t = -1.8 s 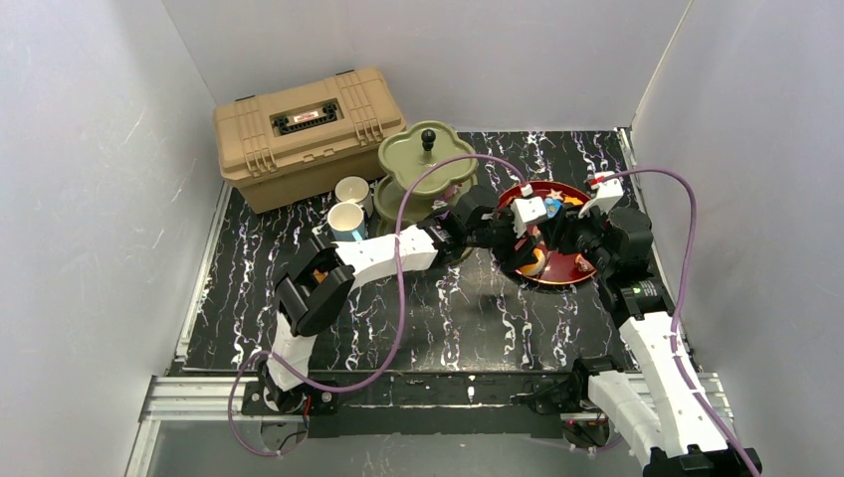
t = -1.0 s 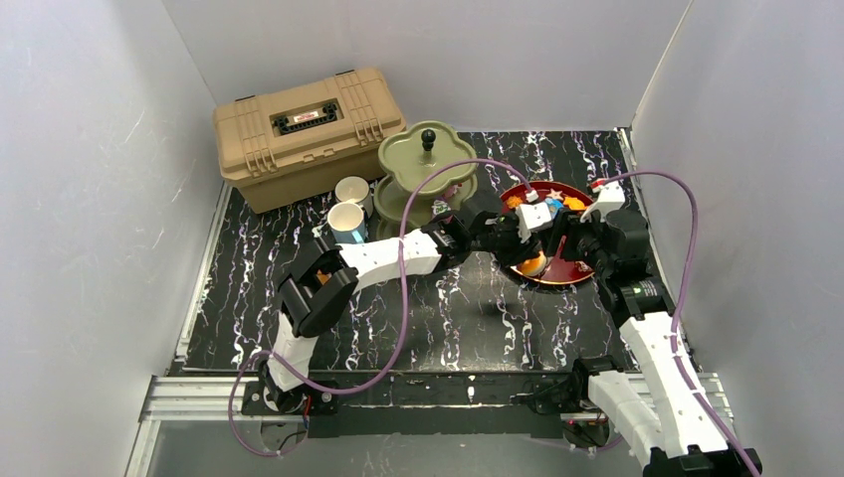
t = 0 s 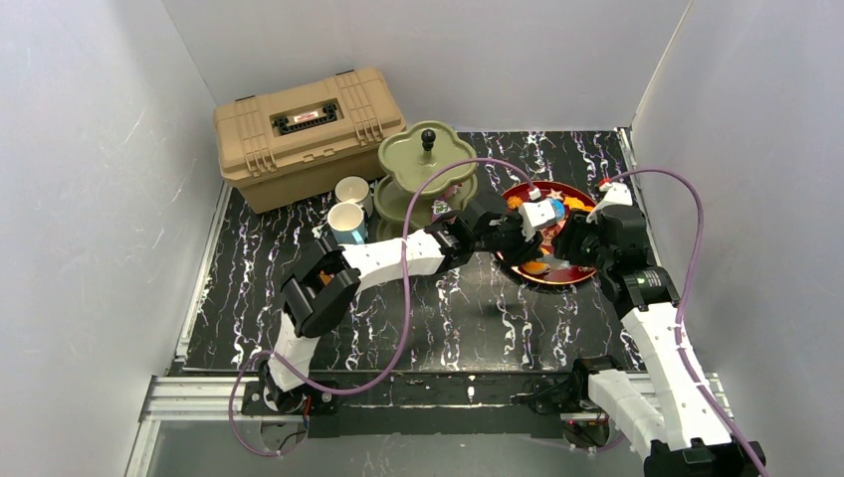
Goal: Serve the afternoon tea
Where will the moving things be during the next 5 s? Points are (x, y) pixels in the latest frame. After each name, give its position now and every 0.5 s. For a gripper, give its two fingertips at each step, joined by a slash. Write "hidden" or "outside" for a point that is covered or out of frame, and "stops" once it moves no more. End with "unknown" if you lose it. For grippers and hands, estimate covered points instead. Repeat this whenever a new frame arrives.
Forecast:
metal serving tongs: (554, 260) (555, 281) (557, 301) (560, 306) (560, 309) (559, 308) (557, 306) (549, 304) (542, 303) (500, 276) (487, 281)
robot's left gripper: (540, 246)/(543, 255) (536, 250)/(542, 270) (546, 250)/(548, 274) (522, 269)/(520, 292) (480, 223)/(483, 249) (464, 218)/(469, 244) (458, 218)/(464, 245) (457, 218)/(463, 246) (455, 221)/(460, 249) (453, 252)/(452, 282) (449, 244)/(451, 269)
robot's right gripper: (554, 239)/(571, 242) (558, 240)/(568, 241) (553, 236)/(562, 237) (553, 245)/(568, 247) (537, 270)/(548, 271) (531, 281)/(534, 281) (533, 256)/(551, 255) (537, 275)/(544, 274) (521, 262)/(521, 262) (474, 249)/(474, 249) (459, 268)/(459, 268)

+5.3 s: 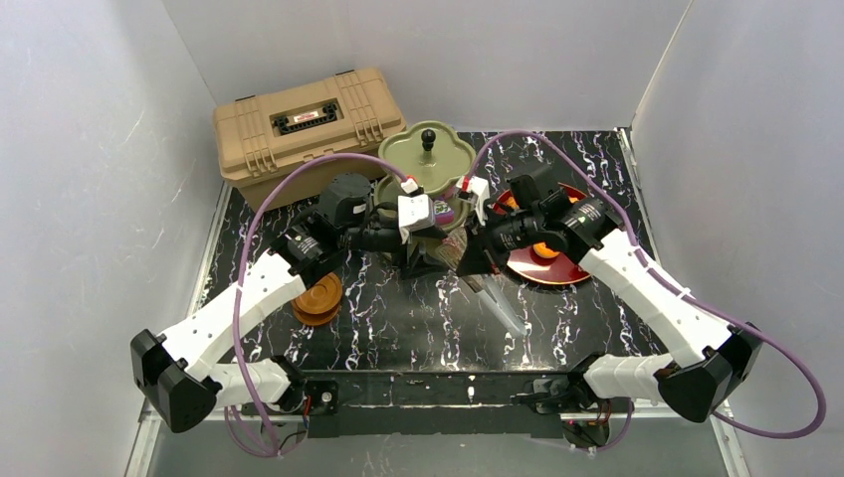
metal serving tongs: (480, 286) (470, 268) (453, 247) (420, 160) (425, 149) (429, 142) (431, 144) (436, 147) (450, 184) (486, 287) (501, 332)
robot's left gripper: (448, 239)/(450, 266) (451, 262)/(451, 264) (442, 242)/(442, 243) (394, 141)/(394, 142) (383, 109)/(384, 110) (384, 119)/(384, 119) (380, 136)/(380, 136) (379, 146)/(379, 147) (377, 145)/(383, 153) (371, 148)/(396, 167) (386, 183)/(405, 214)
robot's right gripper: (456, 271)/(456, 271) (448, 273)/(448, 273) (457, 280)/(468, 249) (481, 231)/(510, 203) (421, 198)/(432, 182) (430, 161)/(437, 144) (436, 149)/(443, 134) (441, 152)/(446, 136) (442, 145)/(447, 130) (478, 140)/(478, 140) (470, 256)/(486, 251)

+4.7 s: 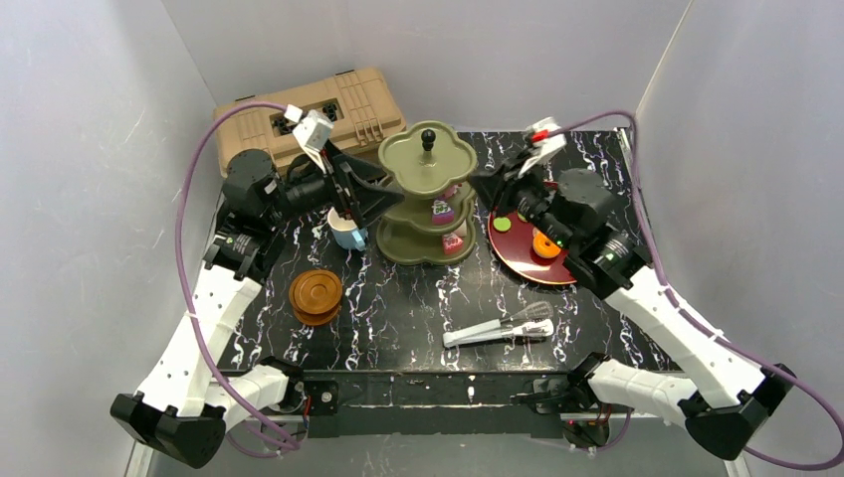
metal serving tongs: (500, 328) (502, 335) (500, 333) (495, 326) (488, 320) (473, 313) (456, 303) (456, 292) (445, 290) (423, 296) (422, 287)
robot's left gripper: (382, 169)/(403, 192) (387, 189)/(403, 226) (404, 227)/(410, 271) (403, 227)/(409, 272) (402, 227)/(408, 272) (400, 226)/(407, 272) (399, 227)/(405, 274) (401, 242)/(402, 290) (430, 282)/(409, 328) (426, 282)/(413, 301) (424, 276)/(420, 282)
robot's right gripper: (467, 176)/(472, 174) (483, 284)/(501, 281) (492, 337)/(511, 339) (479, 318)/(496, 321) (466, 307)/(481, 308) (450, 311)/(468, 310) (453, 316)/(455, 316) (459, 313)/(459, 313) (447, 321)/(447, 321) (435, 325)/(435, 325) (432, 316)/(432, 316)

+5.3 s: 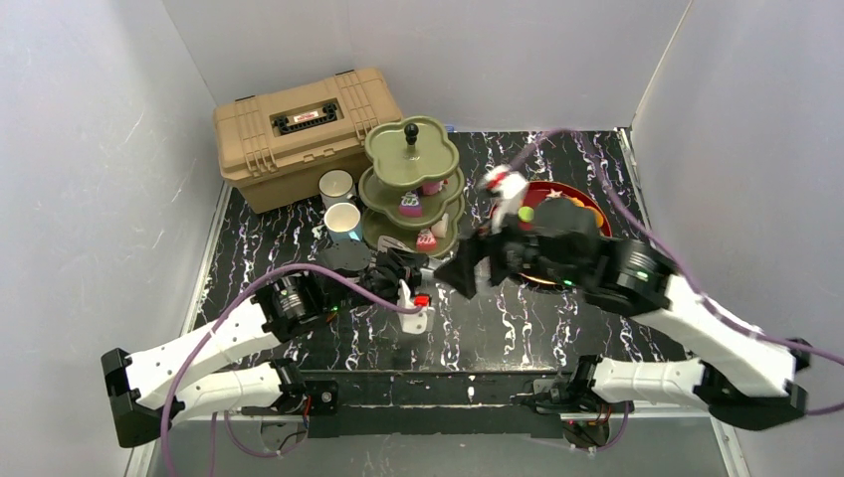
metal serving tongs: (430, 265) (441, 232) (447, 211) (444, 208) (445, 206) (455, 208) hidden hidden hidden hidden hidden
robot's left gripper: (427, 257)/(426, 266) (433, 213)/(435, 223) (435, 206)/(438, 216) (429, 202)/(433, 212) (429, 205)/(434, 215) (434, 208)/(447, 257) (429, 201)/(448, 253) (410, 182)/(438, 227) stops
robot's right gripper: (434, 271)/(464, 246) (448, 231)/(480, 219) (428, 212)/(455, 204) (431, 202)/(447, 198) (424, 205)/(440, 200) (435, 204)/(451, 200) (488, 203)/(506, 201) (530, 203)/(547, 203) (541, 213)/(558, 214) stops

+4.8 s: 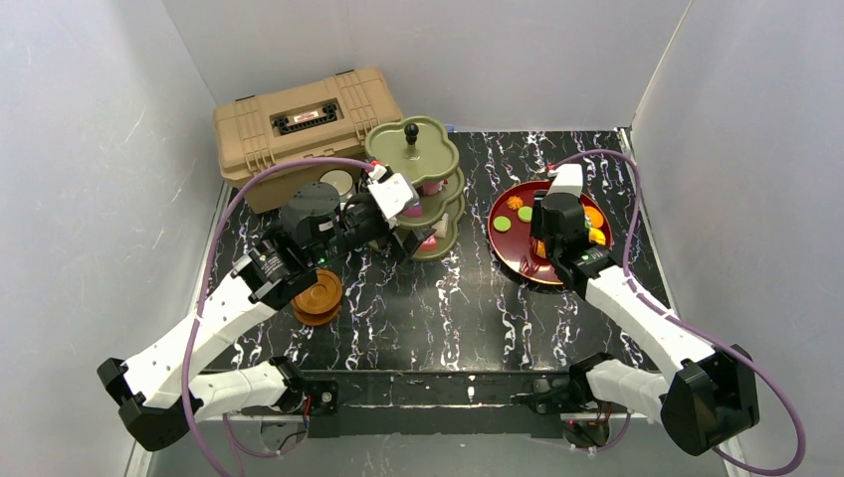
robot's left gripper: (408, 183)/(436, 227) (407, 183)/(435, 226) (406, 181)/(434, 225) (405, 181)/(434, 224) (402, 179)/(432, 221) (391, 169)/(424, 206) stops
robot's right gripper: (541, 214)/(557, 214) (539, 213)/(559, 213) (537, 211)/(554, 210) (540, 212)/(555, 210) (539, 209)/(554, 207) (528, 172)/(542, 170) (534, 208)/(548, 206) (538, 213)/(552, 211) stops

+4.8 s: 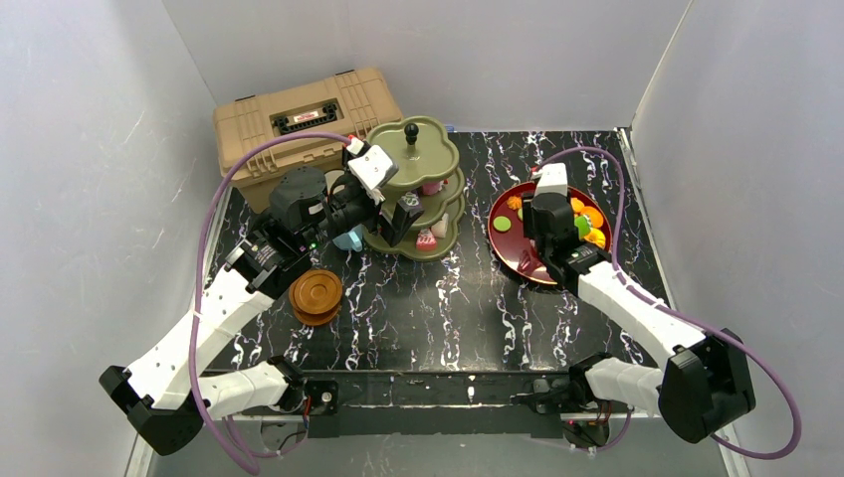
green roll cake: (580, 225) (580, 225) (580, 225) (580, 225) hidden hidden hidden (580, 225) (579, 224) (572, 219) (554, 188)
robot's right gripper: (535, 214)/(554, 213) (539, 215)/(555, 214) (537, 213)/(553, 212) (524, 180)/(539, 178) (547, 202)/(561, 201) (580, 189)/(593, 190) (584, 190)/(602, 192) (585, 186)/(607, 189) (586, 187)/(605, 190) (588, 188)/(601, 190) (588, 149)/(602, 150)

